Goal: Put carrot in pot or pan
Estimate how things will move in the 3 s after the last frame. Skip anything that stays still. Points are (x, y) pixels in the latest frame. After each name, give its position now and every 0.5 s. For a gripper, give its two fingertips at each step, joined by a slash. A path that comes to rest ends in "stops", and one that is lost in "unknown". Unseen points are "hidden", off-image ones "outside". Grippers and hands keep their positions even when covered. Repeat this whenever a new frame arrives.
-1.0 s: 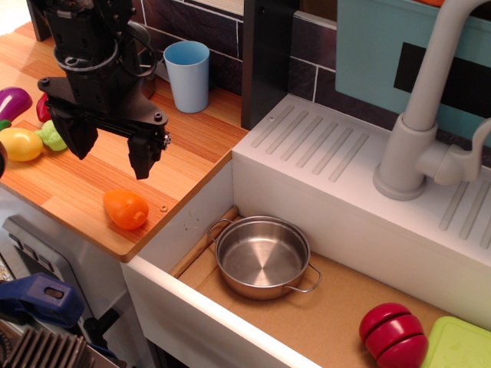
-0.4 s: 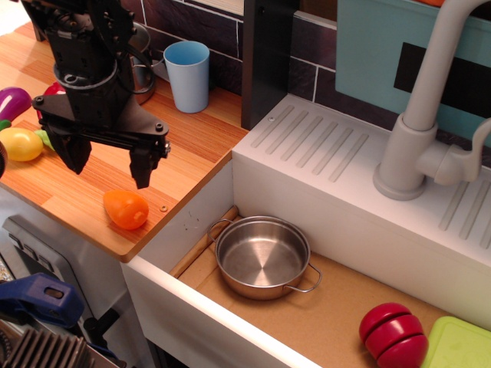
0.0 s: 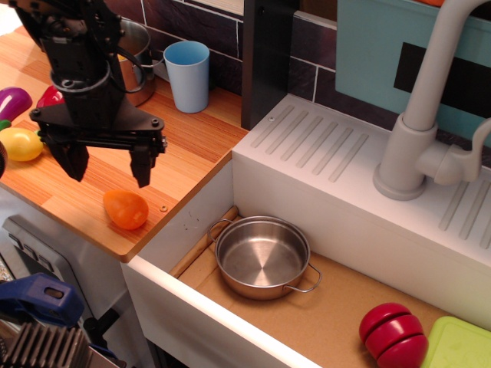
orange toy carrot: (126, 209) (126, 209) (126, 209) (125, 210) (124, 210) (187, 203) (243, 219)
black robot gripper: (79, 181)/(143, 186) (88, 189)/(151, 191) (90, 206)/(152, 205) (98, 227)/(153, 223) (108, 244)/(152, 240) (168, 236)/(214, 235) (227, 251)/(269, 250)

